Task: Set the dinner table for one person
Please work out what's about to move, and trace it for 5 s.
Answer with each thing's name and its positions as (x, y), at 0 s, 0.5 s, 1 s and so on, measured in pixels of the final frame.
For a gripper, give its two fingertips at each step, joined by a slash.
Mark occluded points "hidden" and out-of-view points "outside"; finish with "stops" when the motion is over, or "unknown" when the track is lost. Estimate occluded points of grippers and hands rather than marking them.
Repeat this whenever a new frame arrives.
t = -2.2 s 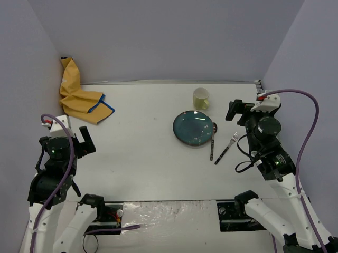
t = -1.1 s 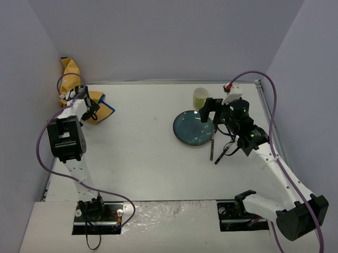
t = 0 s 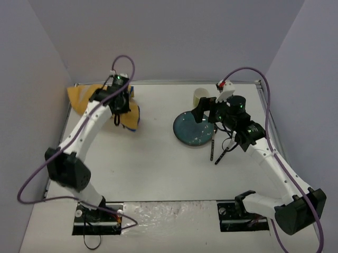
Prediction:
yellow placemat with blue edge: (107, 104) (123, 130) (121, 131) (120, 133) (120, 129) (123, 112) (120, 129) (123, 150) (128, 153) (130, 152) (143, 146)
robot's left gripper: (119, 110)/(121, 110) (116, 164)/(118, 164) (118, 166)/(120, 166) (118, 169)/(119, 169) (117, 168)/(119, 168) (93, 117)/(94, 116) (74, 133)/(81, 131) (80, 151)/(99, 141) (98, 152)/(113, 144) (110, 141)/(111, 141) (123, 148)/(133, 148)
robot's right gripper: (191, 111)/(210, 108) (167, 132)/(184, 127) (148, 132)/(163, 126) (141, 126)/(155, 119) (147, 122)/(148, 122) (154, 105)/(155, 104) (160, 116)/(161, 116) (168, 152)/(169, 152) (174, 155)/(174, 154) (174, 156)/(175, 156) (177, 156)/(178, 156)

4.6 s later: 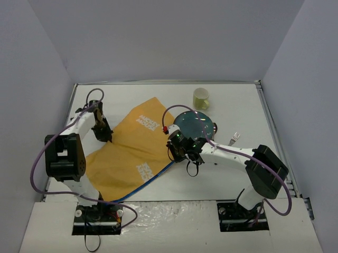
yellow placemat with blue edge: (130, 152) (145, 145) (147, 144) (147, 144) (147, 144) (146, 145) (137, 143) (130, 135) stops
robot's left gripper: (110, 141)/(111, 141) (123, 148)/(133, 148) (96, 138)/(115, 129) (100, 144)/(116, 134) (103, 148)/(117, 139) (111, 147)/(112, 146) (84, 146)/(85, 145) (76, 128)/(86, 117) (77, 151)/(92, 136) (84, 175)/(99, 161) (92, 172)/(99, 164)
robot's right gripper: (174, 156)/(175, 156) (177, 156)/(178, 156) (170, 157)/(183, 150) (160, 128)/(174, 119) (153, 121)/(165, 112) (158, 120)/(161, 117) (158, 123)/(159, 122) (158, 100)/(167, 97) (167, 107)/(184, 104) (173, 133)/(191, 130) (174, 132)/(192, 129)

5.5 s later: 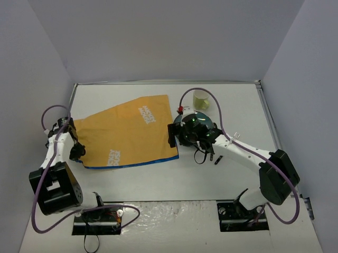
yellow placemat with blue edge: (128, 134) (122, 139) (122, 140) (122, 140) (121, 129) (120, 118) (118, 104) (111, 82) (112, 105) (114, 128) (104, 114)
robot's left gripper: (76, 160)/(77, 159) (74, 167)/(75, 166) (75, 166)/(76, 165) (78, 160)/(78, 159) (42, 76)/(43, 75) (51, 81)/(52, 80) (60, 81)/(60, 80) (57, 62)/(58, 61) (71, 122)/(72, 121) (62, 134)/(63, 133) (32, 74)/(33, 73)
robot's right gripper: (169, 141)/(186, 137) (162, 158)/(179, 153) (160, 158)/(174, 153) (165, 154)/(166, 154) (176, 72)/(178, 72) (193, 68)/(194, 68) (177, 71)/(178, 71) (166, 67)/(167, 67) (165, 125)/(165, 124) (161, 144)/(162, 144) (162, 99)/(163, 98)

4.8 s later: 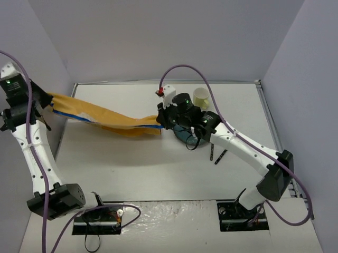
yellow placemat with blue edge: (107, 118) (98, 106) (114, 92) (122, 79) (124, 98) (123, 125) (121, 137) (121, 140) (121, 141) (120, 147) (120, 151)
robot's left gripper: (46, 97)/(47, 96) (35, 68)/(36, 67) (55, 65)/(56, 64) (69, 54)/(69, 53) (78, 94)/(78, 93) (70, 139)/(71, 138) (62, 161)/(67, 156) (73, 133)/(88, 123) (84, 138)/(98, 131) (80, 148)/(94, 140) (76, 158)/(89, 149)
robot's right gripper: (157, 119)/(158, 118) (171, 85)/(172, 84) (171, 64)/(172, 63) (171, 52)/(172, 52) (167, 112)/(168, 111) (169, 142)/(170, 141) (169, 164)/(173, 161) (152, 143)/(163, 134) (152, 145)/(164, 135) (155, 163)/(168, 152) (156, 164)/(169, 153)

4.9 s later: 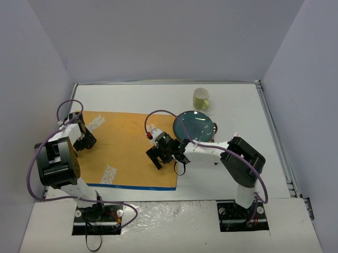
robot's left gripper: (76, 156)/(89, 148) (76, 164)/(88, 154) (71, 146)/(86, 134) (79, 143)/(95, 133) (82, 140)/(100, 131) (89, 142)/(106, 134) (91, 146)/(107, 137) (90, 149)/(105, 140) (89, 152)/(105, 142) (84, 139)/(102, 128) (89, 147)/(108, 139)
robot's right gripper: (156, 164)/(169, 153) (157, 165)/(170, 154) (158, 149)/(174, 138) (192, 127)/(209, 129) (198, 136)/(212, 145) (200, 127)/(213, 135) (200, 131)/(214, 138) (200, 131)/(213, 138) (199, 130)/(212, 138) (198, 134)/(209, 144) (195, 129)/(204, 140)

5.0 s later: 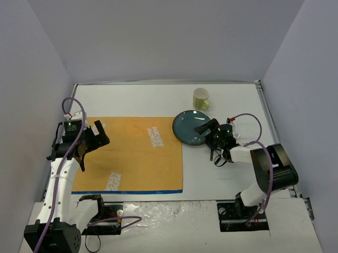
dark teal plate: (193, 128) (192, 126) (196, 131) (153, 139) (125, 148) (117, 152) stops
robot's left gripper: (89, 147)/(108, 139) (90, 148)/(109, 140) (88, 135)/(108, 127) (91, 127)/(112, 121) (88, 131)/(109, 125) (89, 136)/(110, 131) (90, 139)/(111, 134) (90, 141)/(111, 136) (92, 147)/(112, 143) stops
robot's right gripper: (195, 129)/(204, 140) (202, 136)/(203, 137) (208, 137)/(208, 139) (176, 131)/(177, 132) (136, 144)/(137, 144) (131, 147)/(133, 147) (132, 147)/(137, 148) (158, 123)/(172, 120) (206, 95)/(223, 93) (203, 104)/(214, 100) (205, 102)/(207, 101)

